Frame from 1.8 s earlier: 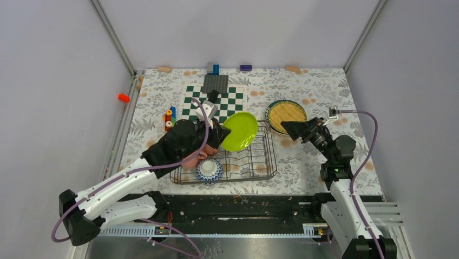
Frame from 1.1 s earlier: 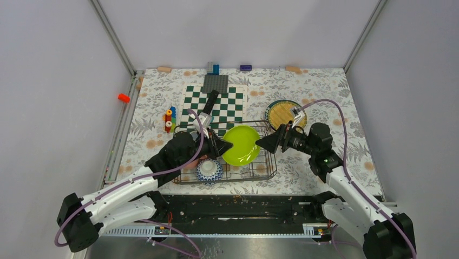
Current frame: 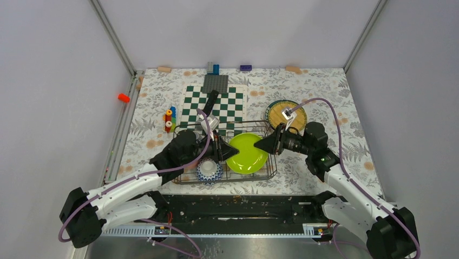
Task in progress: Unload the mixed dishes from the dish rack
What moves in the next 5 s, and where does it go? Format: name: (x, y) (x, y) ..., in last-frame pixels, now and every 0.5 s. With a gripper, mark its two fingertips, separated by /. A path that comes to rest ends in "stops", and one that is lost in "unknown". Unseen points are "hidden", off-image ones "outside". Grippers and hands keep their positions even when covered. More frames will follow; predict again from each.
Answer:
lime green plate: (247, 153) (254, 143) (266, 130) (290, 113) (290, 114) (286, 114) (286, 116) stops
robot's left gripper: (237, 149)/(239, 150) (226, 138)/(239, 148) (200, 131)/(217, 136) (190, 135)/(210, 137) (190, 136)/(210, 138) (191, 137)/(210, 139) (191, 138)/(211, 140) (190, 139)/(210, 141) (188, 139)/(208, 139) (193, 148)/(213, 148) (200, 162)/(219, 164)
robot's right gripper: (254, 144)/(255, 143) (261, 138)/(262, 137) (277, 128)/(278, 128) (302, 112)/(304, 113) (301, 111)/(301, 112) (296, 114)/(297, 116) (293, 110)/(300, 119) (296, 112)/(310, 125) (295, 110)/(310, 121) (276, 119)/(293, 124) (279, 125)/(296, 130)

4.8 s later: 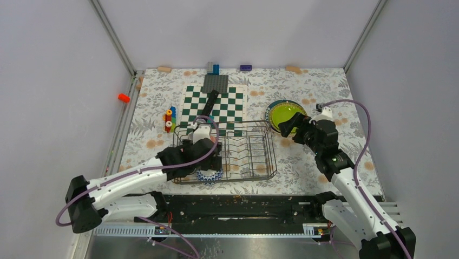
blue patterned bowl with red interior: (209, 170) (209, 170) (209, 170) (209, 170) (209, 170) (210, 168) (211, 165) (217, 162) (223, 159) (230, 151) (238, 145)
robot's left gripper: (198, 159)/(220, 161) (201, 164)/(216, 166) (202, 165)/(214, 167) (204, 166)/(214, 166) (203, 166)/(213, 166) (202, 163)/(212, 164) (200, 161)/(210, 161) (204, 161)/(213, 162) (210, 156)/(220, 157) (216, 147)/(225, 148) (225, 145)/(233, 147)
robot's right gripper: (280, 124)/(296, 129) (280, 125)/(297, 130) (281, 125)/(298, 130) (282, 125)/(299, 130) (282, 125)/(299, 131) (281, 124)/(299, 129) (267, 125)/(280, 126) (256, 131)/(264, 129) (249, 138)/(256, 136) (239, 140)/(245, 141) (238, 140)/(239, 140)

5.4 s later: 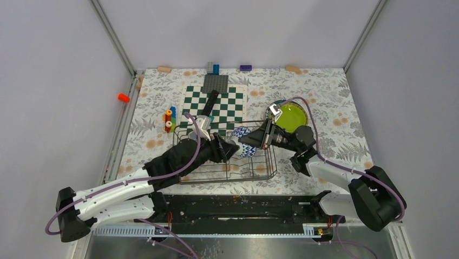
blue patterned bowl with red interior: (245, 142) (250, 143) (291, 130) hidden (303, 147) (303, 149) (299, 150) stops
robot's left gripper: (230, 144)/(238, 145) (212, 141)/(230, 143) (193, 139)/(213, 137) (188, 140)/(208, 136) (185, 141)/(206, 137) (185, 140)/(205, 136) (185, 141)/(205, 137) (188, 142)/(208, 139) (200, 135)/(221, 137) (201, 139)/(221, 141) (203, 140)/(222, 143)
robot's right gripper: (238, 139)/(238, 139) (243, 142)/(244, 141) (287, 131)/(291, 131) (298, 139)/(302, 139) (296, 140)/(299, 141) (294, 144)/(297, 145) (287, 145)/(295, 147) (280, 134)/(298, 140) (297, 134)/(317, 144) stops

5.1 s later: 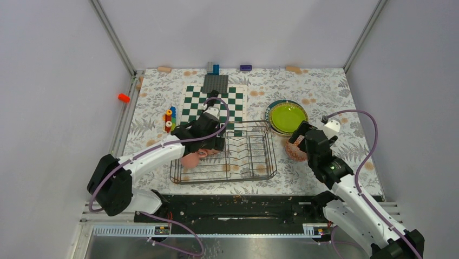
small pink patterned mug: (211, 145) (212, 147) (213, 145) (217, 138) (228, 132) (234, 130) (237, 130) (245, 132) (261, 135) (296, 148) (313, 165)
robot's left gripper: (204, 141)/(222, 144) (207, 143)/(220, 145) (208, 141)/(220, 143) (206, 134)/(219, 134) (219, 131)/(227, 130) (228, 129)/(229, 126) (232, 129)/(231, 125) (235, 133)/(235, 128) (222, 135)/(230, 128) (197, 132)/(213, 125) (188, 134)/(207, 129)
robot's right gripper: (295, 132)/(314, 141) (295, 132)/(314, 141) (296, 132)/(315, 141) (284, 133)/(303, 138) (255, 141)/(264, 134) (249, 147)/(252, 136) (246, 143)/(247, 132) (240, 137)/(240, 137) (261, 137)/(261, 137) (289, 143)/(290, 144) (304, 156)/(305, 156)

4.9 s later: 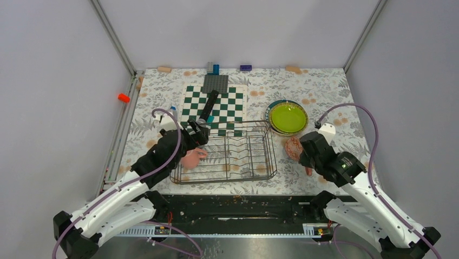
small pink patterned mug: (312, 164) (320, 172) (317, 170) stops
robot's left gripper: (188, 134)/(207, 128) (191, 134)/(210, 130) (192, 134)/(211, 131) (194, 135)/(214, 132) (194, 135)/(214, 132) (194, 135)/(214, 133) (195, 138)/(215, 135) (181, 152)/(203, 147) (178, 152)/(200, 149) (177, 154)/(198, 151) (184, 152)/(204, 151)
robot's right gripper: (303, 155)/(303, 156) (314, 164)/(315, 164) (311, 163)/(312, 164) (309, 163)/(310, 164) (304, 159)/(313, 164) (303, 149)/(322, 161) (293, 130)/(311, 140) (287, 129)/(305, 137) (285, 130)/(303, 137) stops

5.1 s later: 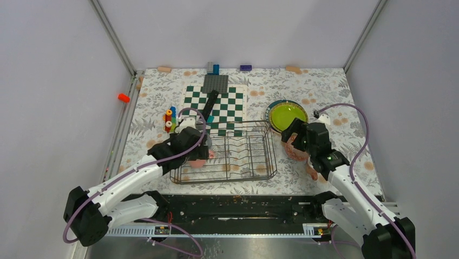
large plain pink mug: (199, 157) (204, 153) (205, 152) (206, 152) (206, 152) (208, 145) (211, 135) (219, 124) (228, 124) stops
small grey cup: (207, 141) (217, 139) (218, 139) (219, 140) (219, 141) (219, 141) (219, 142) (219, 142) (219, 142) hidden hidden
robot's left gripper: (186, 151)/(206, 151) (192, 150)/(211, 150) (191, 153)/(211, 155) (193, 150)/(213, 155) (196, 150)/(212, 154) (195, 150)/(211, 154) (197, 146)/(213, 151) (211, 117)/(225, 130) (221, 116)/(234, 133) (224, 115)/(236, 133) (222, 112)/(237, 135)
robot's right gripper: (283, 132)/(301, 140) (282, 133)/(300, 140) (282, 133)/(299, 141) (282, 133)/(299, 140) (282, 133)/(299, 140) (282, 132)/(299, 140) (271, 131)/(286, 134) (259, 122)/(263, 129) (245, 125)/(243, 134) (239, 131)/(238, 135) (239, 130)/(238, 132)

